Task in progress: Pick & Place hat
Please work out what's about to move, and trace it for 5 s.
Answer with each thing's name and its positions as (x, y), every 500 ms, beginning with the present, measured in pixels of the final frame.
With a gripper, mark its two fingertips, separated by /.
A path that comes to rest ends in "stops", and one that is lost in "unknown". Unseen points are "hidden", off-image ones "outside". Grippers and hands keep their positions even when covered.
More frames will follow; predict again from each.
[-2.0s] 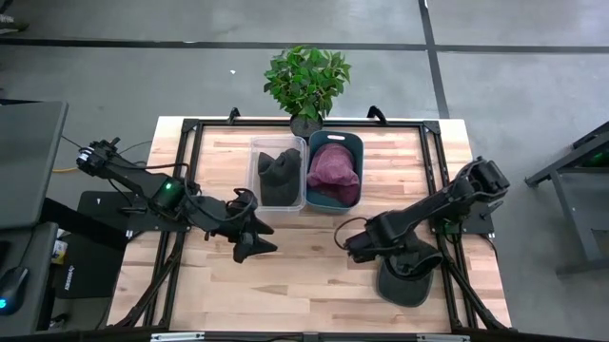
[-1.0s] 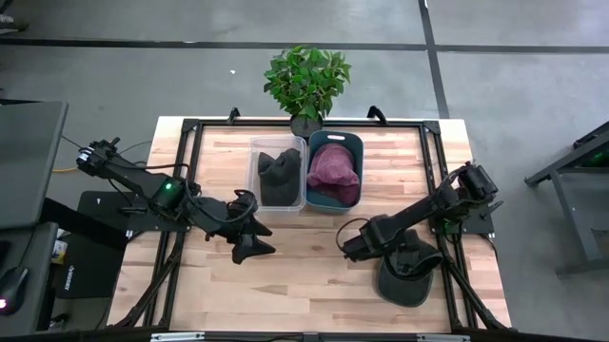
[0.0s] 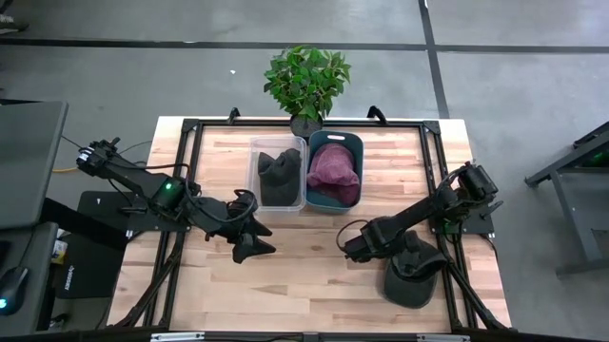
dark grey baseball cap: (413, 274) (409, 277) (398, 271) (372, 261) (360, 255) (354, 235) (368, 212) (383, 213) (386, 217) (384, 221) (381, 222)
robot's left gripper: (272, 235)/(276, 249) (272, 235)/(276, 249) (273, 232)/(277, 246) (275, 222)/(281, 236) (276, 219)/(284, 230) (282, 221)/(292, 229) (293, 206)/(301, 211) (310, 179)/(310, 179) (317, 164)/(305, 162) (331, 165)/(319, 167) (331, 158)/(321, 173)
robot's right gripper: (390, 253)/(391, 253) (384, 259)/(384, 259) (383, 256)/(383, 256) (362, 253)/(362, 253) (350, 253)/(350, 252) (352, 232)/(352, 232) (384, 206)/(384, 206) (423, 212)/(423, 212) (432, 210)/(432, 209) (428, 216)/(428, 216) (425, 214)/(424, 214)

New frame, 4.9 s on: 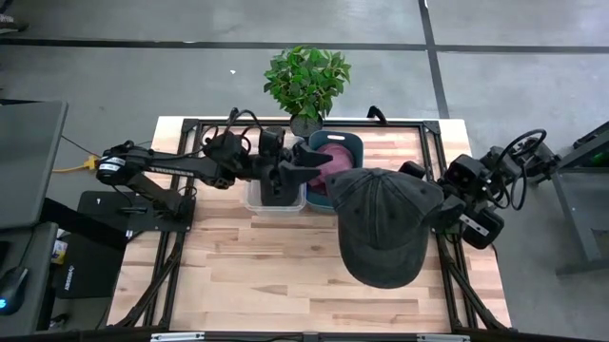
dark grey baseball cap: (383, 224) (377, 211) (363, 211) (366, 204) (363, 215) (354, 220) (354, 212) (349, 208) (340, 205) stops
robot's left gripper: (332, 160)/(321, 172) (330, 155)/(321, 179) (329, 155)/(322, 180) (327, 172)/(313, 197) (324, 176)/(306, 200) (326, 174)/(309, 198) (322, 188)/(300, 209) (321, 190)/(299, 211) (322, 187)/(301, 207) (324, 185)/(304, 200) (322, 184)/(312, 192)
robot's right gripper: (426, 216)/(426, 216) (417, 203)/(417, 203) (393, 201)/(392, 200) (404, 191)/(404, 190) (401, 196)/(401, 196) (384, 205)/(384, 205) (387, 190)/(387, 190) (380, 182)/(380, 182) (364, 185)/(364, 185) (364, 176)/(363, 176) (364, 177)/(363, 177)

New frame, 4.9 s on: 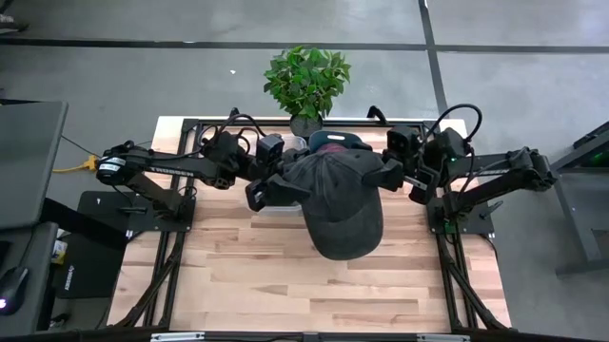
dark grey baseball cap: (338, 201) (338, 201) (338, 200) (338, 202) (338, 203) (339, 201) (340, 199) (321, 187) (302, 180) (280, 176) (275, 172)
robot's left gripper: (323, 183)/(309, 194) (319, 187)/(318, 187) (318, 188)/(318, 188) (318, 188)/(318, 188) (319, 185)/(319, 185) (320, 182)/(320, 182) (321, 180)/(321, 180) (317, 173)/(317, 173) (303, 174)/(303, 174) (280, 163)/(280, 163) (268, 158)/(268, 158)
robot's right gripper: (364, 177)/(363, 177) (364, 177)/(363, 177) (365, 178)/(362, 177) (376, 187)/(357, 180) (385, 189)/(368, 180) (389, 188)/(375, 178) (383, 201)/(374, 193) (379, 204)/(375, 194) (378, 201)/(375, 192) (372, 189)/(372, 180) (364, 173)/(366, 164)

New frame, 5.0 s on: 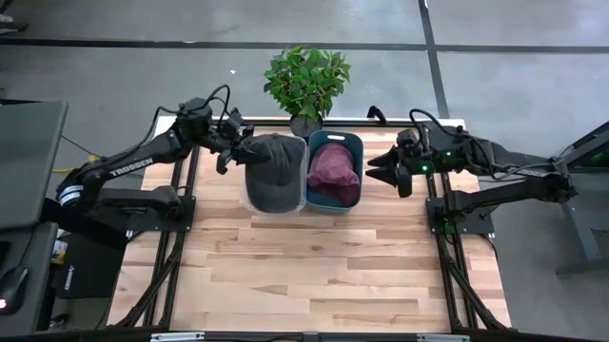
robot's left gripper: (268, 158)/(268, 158) (263, 150)/(263, 150) (272, 153)/(272, 153) (274, 153)/(274, 153) (274, 153)/(274, 153) (275, 150)/(274, 153) (271, 138)/(272, 142) (271, 140)/(271, 144) (267, 140)/(270, 142) (261, 128)/(266, 131) (242, 143)/(246, 144)
robot's right gripper: (364, 173)/(366, 164) (352, 172)/(355, 164) stops

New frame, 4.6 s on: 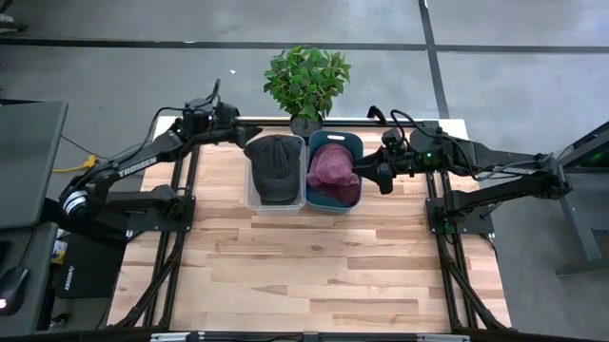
robot's left gripper: (259, 126)/(263, 128) (241, 146)/(243, 146) (240, 147)/(240, 147) (248, 152)/(248, 152) (257, 158)/(257, 158) (254, 147)/(254, 147) (270, 148)/(270, 148) (271, 160)/(271, 160) (273, 164)/(273, 164) (282, 149)/(282, 149) (271, 148)/(271, 148)

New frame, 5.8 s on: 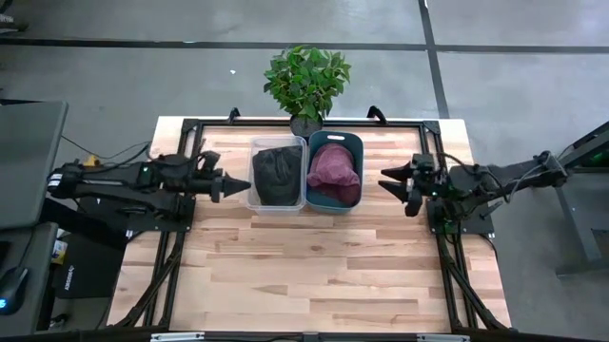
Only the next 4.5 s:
robot's left gripper: (252, 185)/(252, 185) (232, 177)/(232, 177) (232, 178)/(232, 178) (233, 180)/(233, 180) (239, 188)/(239, 188) stops
robot's right gripper: (376, 183)/(379, 173) (392, 169)/(394, 162) (392, 163)/(393, 157) (387, 166)/(388, 161) (383, 173)/(386, 164) (380, 175)/(385, 165) (377, 190)/(381, 179) (377, 200)/(378, 188) stops

